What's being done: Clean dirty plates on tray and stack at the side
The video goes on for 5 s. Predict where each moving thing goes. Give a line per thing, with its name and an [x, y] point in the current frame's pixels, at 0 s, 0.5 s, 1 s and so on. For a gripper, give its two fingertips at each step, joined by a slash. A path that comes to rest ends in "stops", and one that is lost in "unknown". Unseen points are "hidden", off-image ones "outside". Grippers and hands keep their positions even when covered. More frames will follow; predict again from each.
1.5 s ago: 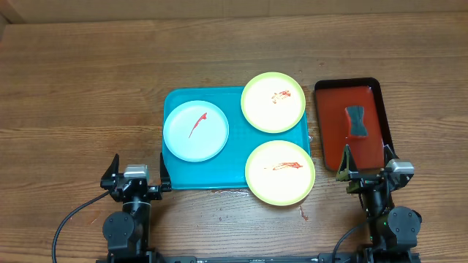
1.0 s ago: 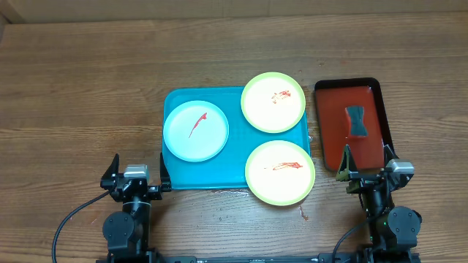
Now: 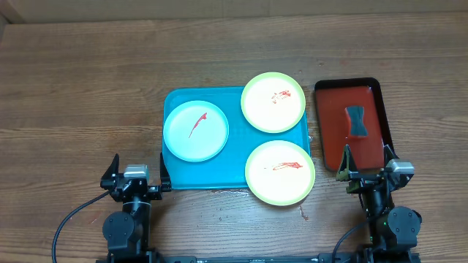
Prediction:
robot's left gripper: [119, 156]/[159, 154] [119, 156]/[159, 154] [119, 156]/[159, 154] [119, 156]/[159, 154] [119, 156]/[159, 154] [119, 156]/[159, 154] [119, 156]/[159, 154] [123, 153]/[164, 154] [131, 138]/[172, 145] [131, 114]/[171, 120] [138, 106]/[175, 110]
robot's right gripper: [347, 146]/[384, 147] [347, 146]/[384, 147] [346, 146]/[384, 147] [347, 146]/[384, 147] [347, 146]/[384, 147] [346, 146]/[384, 147] [345, 146]/[382, 146] [341, 149]/[377, 148] [350, 149]/[390, 147] [350, 128]/[391, 127] [333, 108]/[369, 112]

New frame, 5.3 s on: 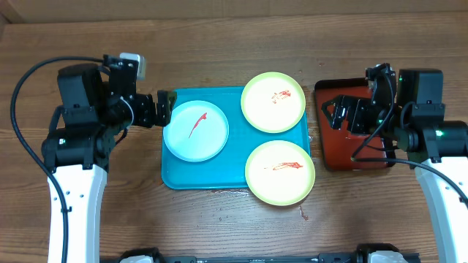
light blue plate: [196, 131] [196, 131] [196, 131] [202, 130] [209, 128] [212, 126] stops
robot's left gripper: [136, 88]/[173, 93] [154, 95]/[182, 99] [170, 92]/[191, 98] [174, 110]/[188, 115] [183, 119]/[183, 119] [184, 127]/[184, 127] stops
robot's right gripper: [323, 107]/[356, 112] [327, 106]/[357, 110] [330, 107]/[360, 114] [331, 108]/[360, 115] [331, 107]/[360, 114] [338, 107]/[364, 118] [355, 103]/[376, 107] [357, 116]/[367, 117] [355, 119]/[364, 119] [355, 126]/[356, 126] [355, 120]/[355, 120]

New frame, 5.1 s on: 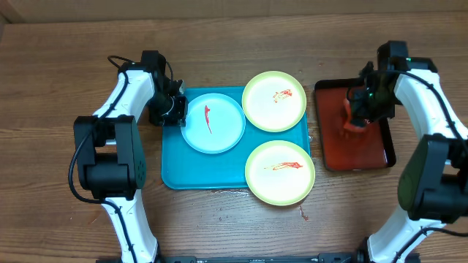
red sponge with dark scouring pad: [355, 115] [355, 126] [353, 127] [351, 129] [351, 121] [347, 108] [298, 105] [228, 102] [216, 111] [218, 120] [225, 117]
black tray of red liquid: [354, 124] [354, 125] [353, 128] [352, 132] stops
robot's right gripper: [357, 116]/[357, 116] [355, 129]/[355, 129] [352, 133]/[352, 133] [350, 136]/[350, 136] [356, 110]/[356, 110] [352, 111]/[352, 111] [301, 104]/[301, 104] [223, 101]/[223, 101] [218, 115]/[218, 115] [224, 119]/[225, 119] [223, 116]/[223, 116]

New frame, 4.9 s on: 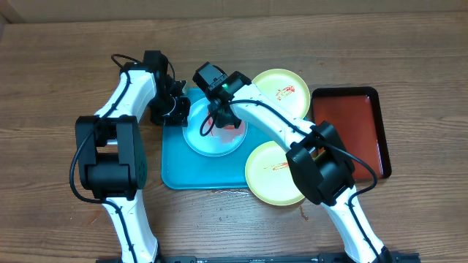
red sponge with dark scouring pad: [225, 117] [222, 117] [218, 117] [214, 117] [216, 115] [217, 113] [218, 112] [217, 118] [213, 117] [216, 116] [220, 116]
robot's right gripper: [231, 115]/[231, 115] [204, 133]/[204, 133] [228, 138]/[228, 138] [218, 117]/[218, 117] [214, 117]/[214, 117] [238, 108]/[238, 108] [219, 114]/[219, 114] [214, 123]/[215, 123] [212, 127]/[212, 127] [236, 108]/[236, 108] [225, 118]/[225, 118]

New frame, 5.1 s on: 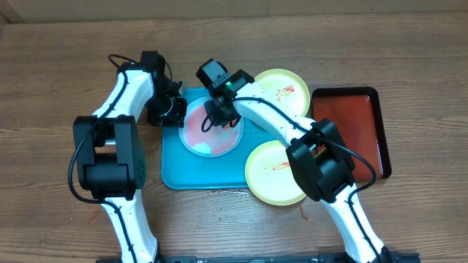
red sponge with dark scouring pad: [221, 115] [206, 127] [217, 135] [227, 120] [212, 118] [215, 119] [235, 121] [230, 129] [217, 132] [222, 113] [223, 106]
robot's right gripper: [222, 116]/[222, 116] [205, 131]/[205, 131] [224, 142]/[224, 142] [232, 114]/[232, 114] [207, 113]/[207, 113] [214, 127]/[214, 127] [238, 121]/[238, 121] [230, 130]/[230, 130] [214, 135]/[214, 135] [223, 113]/[223, 113] [225, 104]/[225, 104]

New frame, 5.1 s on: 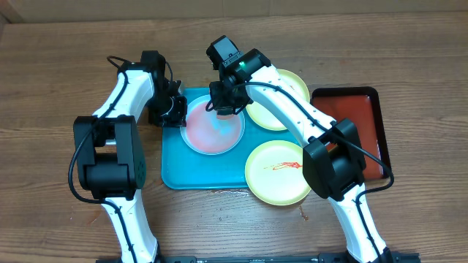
light blue plate: [213, 124] [213, 124] [209, 124] [199, 127] [190, 131] [181, 123] [177, 116] [177, 115] [176, 109] [175, 100] [180, 94]
red sponge with dark scouring pad: [224, 104] [225, 106] [240, 100] [270, 81] [300, 61] [310, 59] [313, 62] [314, 66] stops
robot's left gripper: [181, 125]/[185, 125] [185, 124]/[185, 124] [179, 125]/[179, 125] [159, 119]/[159, 119] [158, 128]/[158, 128] [159, 119]/[159, 119] [153, 113]/[154, 113] [154, 113]/[154, 113] [153, 114]/[153, 114] [151, 104]/[151, 104] [163, 94]/[163, 94]
robot's right gripper: [224, 104]/[225, 104] [225, 106]/[225, 106] [239, 94]/[239, 94] [303, 62]/[303, 63] [310, 61]/[310, 61] [312, 65]/[312, 65] [317, 64]/[317, 64] [318, 69]/[318, 69] stops

